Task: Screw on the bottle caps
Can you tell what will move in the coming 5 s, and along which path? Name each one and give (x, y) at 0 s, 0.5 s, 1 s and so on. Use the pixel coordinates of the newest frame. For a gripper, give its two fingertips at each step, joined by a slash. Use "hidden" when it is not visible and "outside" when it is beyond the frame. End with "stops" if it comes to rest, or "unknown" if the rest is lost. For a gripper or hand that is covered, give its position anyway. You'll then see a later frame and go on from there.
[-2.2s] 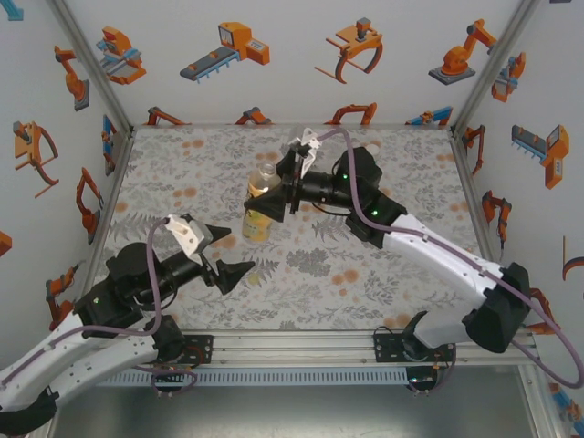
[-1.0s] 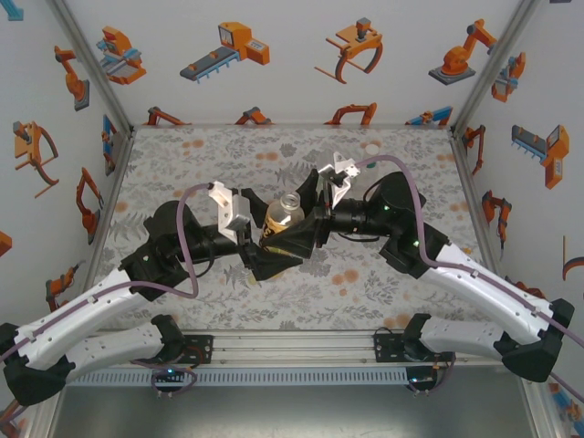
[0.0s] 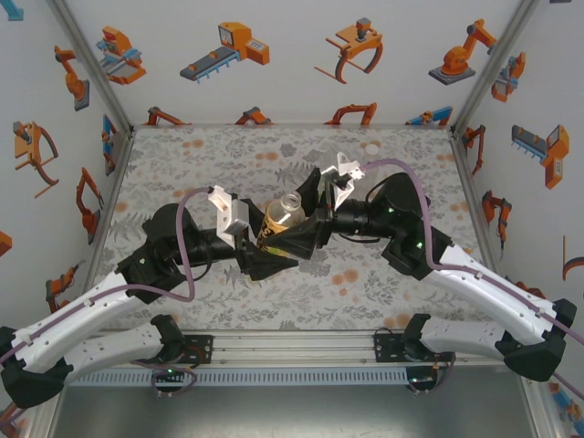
clear bottle with yellow label: (280, 224) (264, 221) (233, 220) (207, 228) (193, 239) (185, 244) (185, 244) (193, 238) (210, 229) (221, 227) (227, 225)
pale yellow bottle cap: (254, 278) (254, 278) (254, 278) (254, 278) (254, 278) (254, 278) (257, 279) (284, 276) (319, 271) stops
robot's left gripper: (292, 226)/(294, 251) (277, 221)/(283, 244) (238, 215)/(250, 236) (213, 222)/(226, 243) (201, 229)/(213, 250) (194, 234)/(207, 255) (193, 235)/(206, 256) (196, 232)/(209, 252) (225, 221)/(237, 240) (235, 222)/(247, 240) (234, 223)/(246, 241)
robot's right gripper: (270, 221)/(271, 197) (279, 222)/(286, 193) (284, 209)/(297, 198) (256, 242)/(266, 240) (241, 255)/(254, 252) (239, 264)/(256, 261) (243, 266)/(255, 263) (279, 260)/(290, 258) (315, 255)/(325, 254) (312, 255)/(325, 254) (309, 250)/(324, 250)

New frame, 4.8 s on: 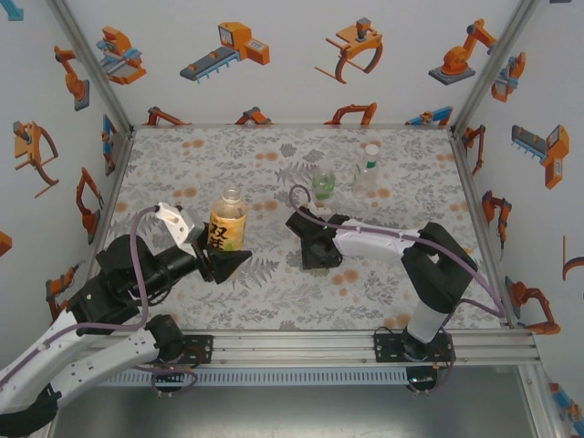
robot's right gripper: (310, 253)/(325, 252) (310, 250)/(323, 249) (310, 251)/(323, 250) (310, 254)/(323, 253) (315, 254)/(320, 255) (310, 249)/(314, 251) (317, 247)/(326, 253) (312, 241)/(326, 243) (309, 251)/(321, 250) stops

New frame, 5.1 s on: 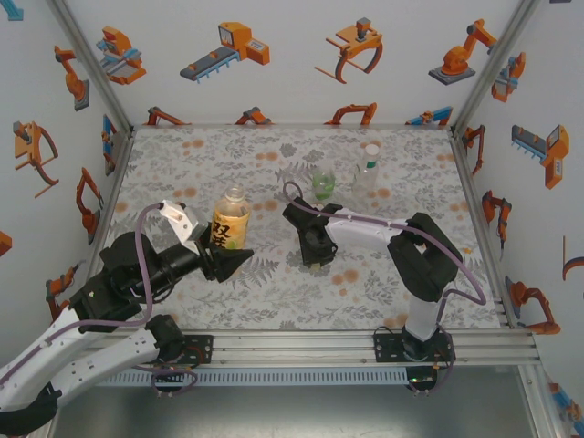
clear bottle with yellow label: (230, 224) (231, 226) (260, 245) (271, 253) (278, 262) (280, 267) (281, 268) (281, 268) (281, 268) (279, 266) (276, 264)
pale yellow bottle cap: (315, 266) (314, 263) (308, 239) (311, 242) (310, 252) (311, 259) (312, 261) (312, 261) (311, 261) (308, 260) (305, 259)
robot's left gripper: (236, 222)/(248, 239) (238, 224)/(250, 242) (261, 243)/(268, 264) (270, 254)/(273, 276) (276, 262)/(277, 284) (278, 267)/(278, 290) (280, 267)/(280, 290) (282, 264)/(282, 288) (281, 267)/(280, 290) (279, 266)/(279, 289) (271, 265)/(273, 287)
robot's right gripper: (308, 251)/(319, 250) (307, 246)/(318, 245) (302, 220)/(312, 217) (306, 229)/(310, 218) (307, 249)/(307, 234) (308, 256)/(308, 241) (308, 259)/(307, 244) (310, 259)/(310, 244) (306, 261)/(305, 246) (302, 248)/(304, 238) (307, 237)/(313, 244)

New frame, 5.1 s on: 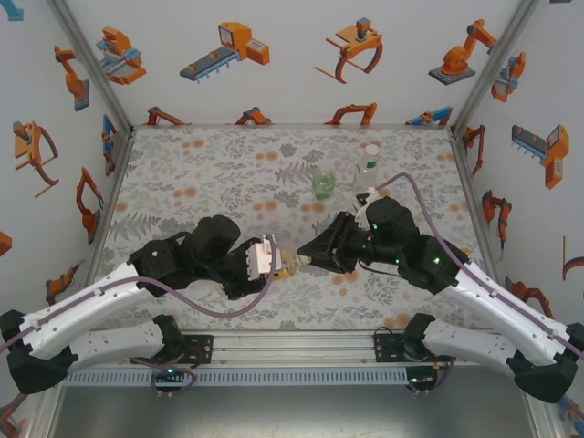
robot's left gripper: (271, 264)/(273, 286) (283, 259)/(284, 282) (284, 264)/(284, 287) (285, 265)/(284, 288) (285, 265)/(284, 288) (281, 263)/(282, 286) (280, 257)/(282, 279) (284, 259)/(285, 282) (286, 262)/(286, 284) stops
robot's right gripper: (308, 236)/(314, 244) (310, 214)/(323, 224) (313, 232)/(324, 212) (311, 265)/(309, 238) (309, 262)/(307, 246) (305, 247)/(308, 236) (313, 228)/(320, 234) (311, 219)/(323, 227) (309, 232)/(318, 216) (311, 265)/(309, 239) (310, 266)/(308, 246)

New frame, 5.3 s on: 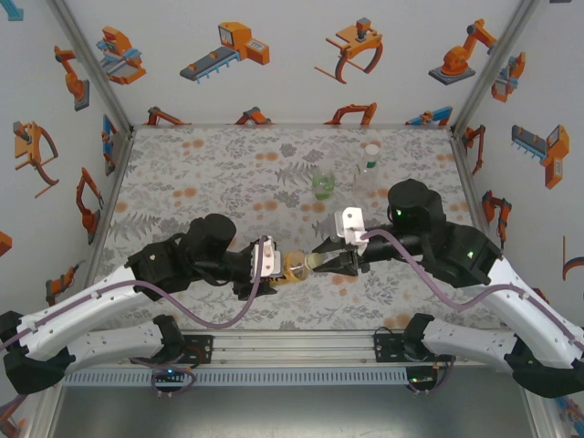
clear bottle with yellow label: (286, 267) (280, 260) (277, 259) (286, 262) (286, 264) (285, 266) (284, 266) (283, 266) (283, 264) (285, 260) (288, 256)
pale yellow bottle cap: (314, 261) (308, 255) (306, 253) (313, 255) (313, 259) (313, 261) (312, 261) (311, 260) (310, 257) (312, 254) (312, 246)
robot's left gripper: (286, 265)/(285, 288) (280, 258)/(282, 280) (274, 259)/(277, 281) (285, 259)/(286, 281) (287, 264)/(286, 287) (286, 265)/(285, 288) (286, 265)/(286, 288) (286, 264)/(286, 288) (284, 261)/(284, 283) (283, 258)/(285, 280) (289, 256)/(290, 279)
robot's right gripper: (309, 263)/(308, 248) (306, 233)/(312, 229) (311, 233)/(316, 241) (313, 216)/(325, 220) (311, 255)/(313, 231) (311, 268)/(308, 245) (308, 267)/(306, 245) (308, 265)/(305, 250) (306, 239)/(312, 232) (316, 230)/(323, 237) (322, 208)/(333, 208)

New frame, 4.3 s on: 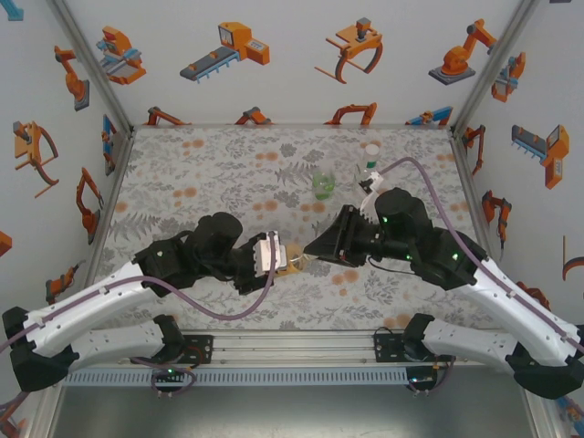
clear bottle with yellow label: (282, 260) (289, 261) (286, 248) (285, 250) (287, 255) (287, 256) (287, 256) (284, 217) (281, 193) (282, 202) (287, 237)
pale yellow bottle cap: (309, 253) (317, 255) (304, 232) (298, 230) (299, 237) (300, 238) (300, 237) (295, 192) (297, 176) (298, 185) (301, 214)
robot's left gripper: (282, 258)/(284, 280) (288, 259)/(289, 281) (294, 244)/(295, 269) (303, 247)/(298, 275) (304, 253)/(298, 281) (305, 254)/(298, 282) (305, 254)/(298, 282) (294, 215)/(300, 240) (281, 193)/(295, 210) (280, 202)/(293, 221) (301, 235)/(300, 261)
robot's right gripper: (314, 230)/(321, 235) (318, 216)/(330, 222) (327, 209)/(331, 189) (314, 237)/(304, 205) (317, 236)/(307, 209) (313, 234)/(304, 211) (310, 232)/(303, 212) (303, 180)/(307, 167) (302, 146)/(313, 147) (306, 156)/(315, 157) (318, 195)/(317, 167)

